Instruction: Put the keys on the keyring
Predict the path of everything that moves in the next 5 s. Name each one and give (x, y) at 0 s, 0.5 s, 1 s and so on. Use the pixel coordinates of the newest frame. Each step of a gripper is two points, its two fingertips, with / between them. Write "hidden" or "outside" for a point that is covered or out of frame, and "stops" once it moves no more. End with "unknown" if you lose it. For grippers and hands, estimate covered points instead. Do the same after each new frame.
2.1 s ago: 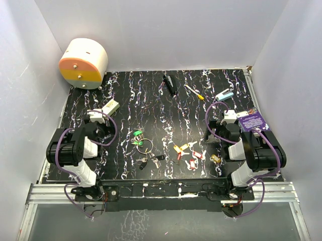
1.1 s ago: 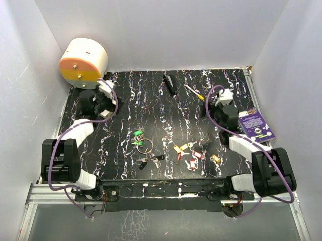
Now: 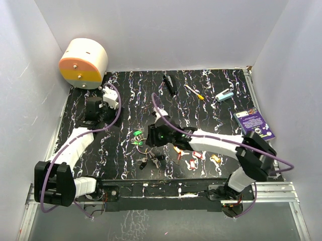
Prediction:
keyring with green and black keys: (146, 149) (146, 149) (146, 149) (146, 149) (146, 149) (146, 149) (151, 146) (160, 140) (164, 138) (158, 143) (152, 148)
robot's left gripper: (111, 112)/(124, 118) (104, 111)/(118, 115) (106, 112)/(120, 117) (108, 113)/(121, 118) (107, 113)/(121, 118) (107, 114)/(120, 119) (107, 114)/(120, 119) stops
robot's right gripper: (147, 142)/(152, 141) (143, 143)/(149, 142) (141, 145)/(146, 143) (139, 145)/(144, 142) (141, 147)/(145, 144) (140, 146)/(142, 145) (157, 131)/(158, 131) (166, 128)/(168, 127) (175, 128)/(182, 127) (164, 132)/(168, 132) (148, 148)/(151, 147)

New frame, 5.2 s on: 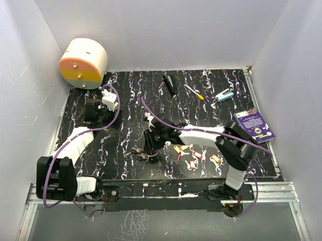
keyring with green and black keys: (149, 150) (149, 150) (148, 149) (147, 148) (147, 148) (147, 148) (147, 148) (147, 147) (146, 146) stops
robot's left gripper: (109, 116)/(122, 121) (112, 116)/(124, 122) (131, 114)/(140, 124) (128, 109)/(138, 119) (130, 110)/(140, 119) (147, 127)/(154, 135) (148, 131)/(155, 139) (146, 131)/(151, 137) (149, 136)/(150, 137) (156, 127)/(157, 129) (154, 122)/(157, 126)
robot's right gripper: (144, 151)/(148, 150) (155, 139)/(158, 138) (157, 145)/(161, 144) (152, 143)/(156, 143) (158, 130)/(161, 131) (183, 116)/(187, 117) (192, 125)/(196, 126) (194, 128)/(198, 129) stops

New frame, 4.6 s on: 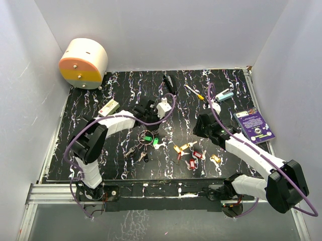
robot's left gripper: (157, 126)/(158, 128) (152, 121)/(155, 125) (149, 127)/(151, 130) (148, 129)/(151, 132) (151, 130)/(154, 134) (150, 128)/(153, 132) (150, 130)/(152, 133) stops

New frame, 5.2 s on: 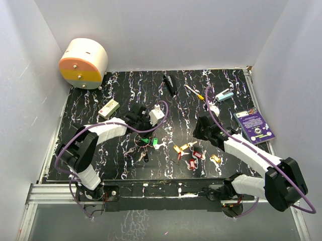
robot's left gripper: (149, 131)/(151, 135) (151, 131)/(153, 135) (150, 131)/(152, 134) (149, 133)/(150, 135) (148, 131)/(149, 132) (150, 135)/(151, 136) (151, 140)/(151, 141) (148, 133)/(150, 137) (145, 126)/(147, 129) (144, 128)/(146, 131) (145, 134)/(147, 137)

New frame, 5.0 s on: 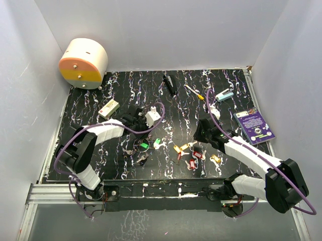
robot's left gripper: (145, 134)/(147, 137) (144, 133)/(147, 136) (147, 136)/(149, 139) (147, 137)/(149, 140) (144, 134)/(146, 136) (144, 134)/(146, 137) (149, 137)/(151, 140) (149, 136)/(151, 139) (150, 137)/(152, 140) (149, 139)/(150, 141) (148, 139)/(149, 141)

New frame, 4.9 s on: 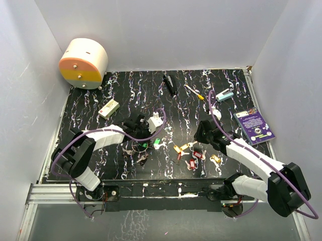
keyring with green and black keys: (142, 148) (142, 148) (145, 143) (159, 123) (157, 129) (156, 128) (154, 126) stops
robot's left gripper: (149, 139)/(149, 140) (147, 140)/(147, 140) (147, 134)/(148, 135) (161, 115)/(162, 116) (158, 112)/(158, 112) (157, 110)/(158, 111) (157, 112)/(158, 112) (157, 112)/(157, 113) (155, 111)/(156, 112) stops
robot's right gripper: (195, 136)/(198, 136) (196, 137)/(199, 138) (189, 142)/(193, 142) (190, 142)/(193, 142) (187, 143)/(191, 144) (187, 142)/(191, 143) (187, 139)/(191, 139) (188, 144)/(193, 145) (185, 142)/(190, 143) (181, 136)/(186, 135) (182, 130)/(187, 130)

